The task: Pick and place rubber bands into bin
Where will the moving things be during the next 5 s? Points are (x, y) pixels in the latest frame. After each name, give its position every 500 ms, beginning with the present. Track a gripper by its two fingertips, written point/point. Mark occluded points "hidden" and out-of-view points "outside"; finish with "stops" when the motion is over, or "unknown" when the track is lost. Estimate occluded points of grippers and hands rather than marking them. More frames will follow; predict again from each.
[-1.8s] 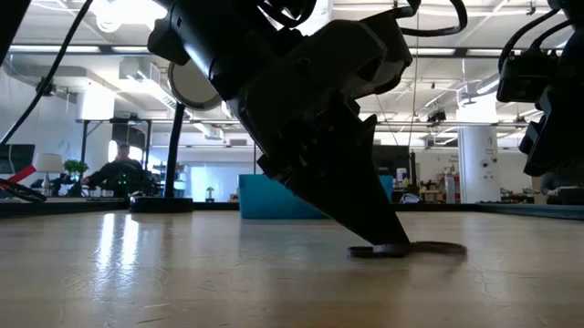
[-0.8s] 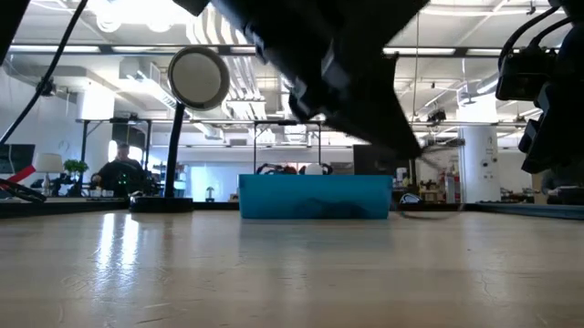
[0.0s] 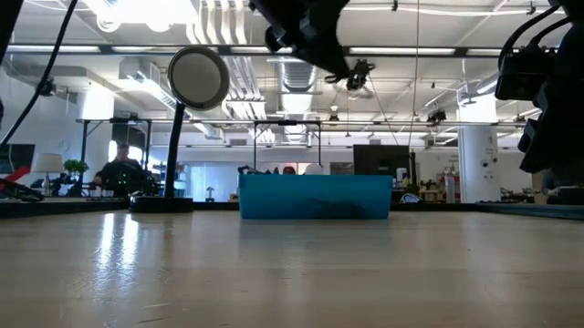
dark rubber band: (345, 80) (306, 132) (298, 144) hidden hidden hidden hidden hidden hidden hidden hidden
robot's left gripper: (348, 73)/(348, 73) (308, 118)/(308, 118) (294, 134)/(294, 134) (292, 134)/(296, 135) (306, 106)/(311, 106) (330, 9)/(337, 4) outside outside outside (198, 6)/outside (172, 27)/(167, 20)
robot's right gripper: (529, 163)/(525, 171) (527, 162)/(524, 171) (524, 162)/(521, 170) (524, 162)/(521, 170) (511, 141)/(506, 150) (470, 13)/(459, 24) outside outside (501, 1)/(490, 13) (494, 25)/(484, 36) (476, 36)/(467, 46)

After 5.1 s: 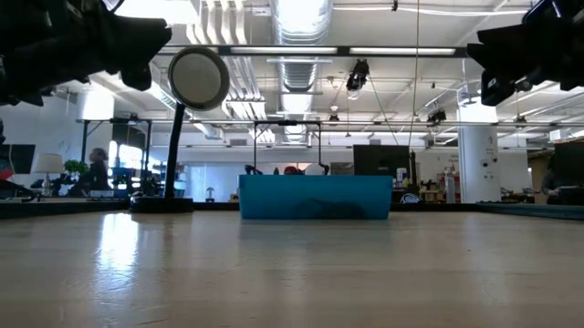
robot's left gripper: (172, 29)/(167, 22) (168, 21)/(162, 15) (158, 22)/(153, 15) (154, 16)/(149, 9) outside (128, 10)/(117, 1) (141, 81)/(132, 75) (142, 94)/(133, 90) (142, 105)/(133, 100) (142, 105)/(133, 101) (144, 94)/(136, 89)
robot's right gripper: (474, 38)/(465, 48) (468, 44)/(461, 53) (468, 44)/(461, 53) (468, 43)/(461, 51) (468, 41)/(461, 50) (469, 41)/(461, 49) (469, 37)/(462, 46) (464, 43)/(458, 51) (462, 64)/(456, 72) (462, 78)/(457, 85) (462, 79)/(457, 86)

